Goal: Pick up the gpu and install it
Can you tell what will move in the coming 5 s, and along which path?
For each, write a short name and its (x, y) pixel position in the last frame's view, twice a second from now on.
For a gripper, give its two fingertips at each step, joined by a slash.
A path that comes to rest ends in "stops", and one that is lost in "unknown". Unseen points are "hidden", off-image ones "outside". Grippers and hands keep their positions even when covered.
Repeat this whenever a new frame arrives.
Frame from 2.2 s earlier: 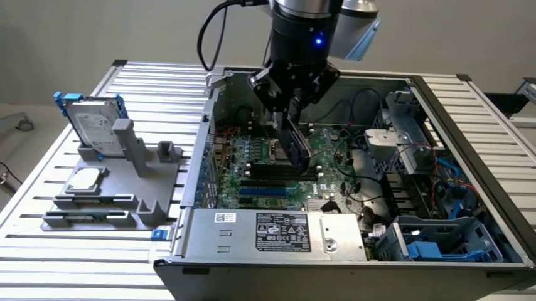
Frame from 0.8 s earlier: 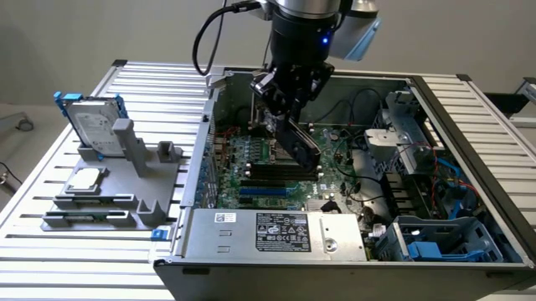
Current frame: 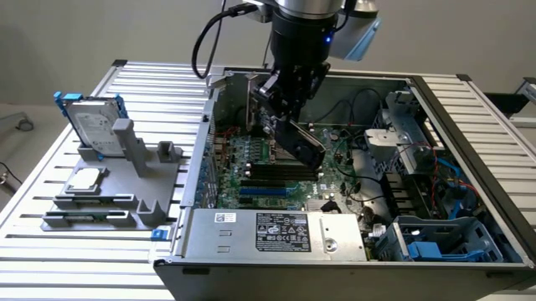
gripper: (289, 123)/(282, 127) (288, 123)/(283, 128) (288, 123)/(283, 128) (288, 123)/(283, 129) (287, 123)/(284, 129) (287, 124)/(284, 130) (286, 124)/(285, 131) (286, 125)/(285, 131) (286, 126)/(286, 132) (285, 127)/(286, 134) (284, 131)/(286, 138)

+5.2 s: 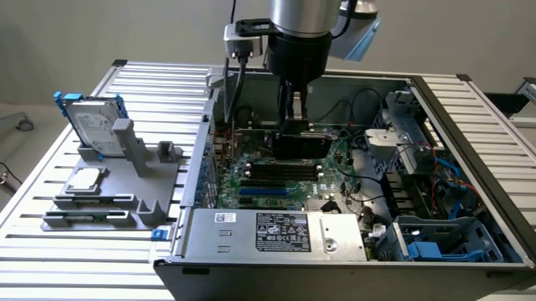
black graphics card: (283, 143) (273, 149) (269, 154) (269, 159) (268, 163) (267, 166) (266, 167) (266, 169) (266, 170) stops
gripper: (283, 134)/(284, 141) (273, 139)/(274, 146) (270, 144)/(271, 151) (269, 149)/(270, 156) (269, 154)/(270, 161) (267, 157)/(268, 164) (267, 158)/(268, 165) (267, 161)/(268, 168) stops

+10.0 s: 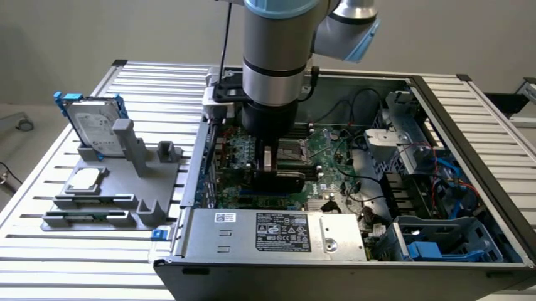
gripper: (262, 172)/(262, 179) (261, 172)/(262, 179) (261, 173)/(262, 180) (261, 173)/(262, 180) (261, 169)/(262, 180) (261, 163)/(262, 174) (262, 157)/(262, 167) (262, 158)/(262, 162) stops

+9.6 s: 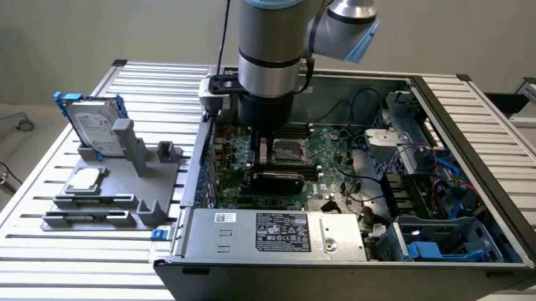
gripper: (258, 168)/(258, 168) (258, 168)/(258, 169) (258, 169)/(258, 169) (258, 167)/(258, 167) (256, 162)/(256, 162) (248, 160)/(248, 160) (239, 159)/(239, 160) (232, 160)/(232, 161) (228, 161)/(228, 161) (227, 159)/(227, 159) (224, 158)/(224, 159)

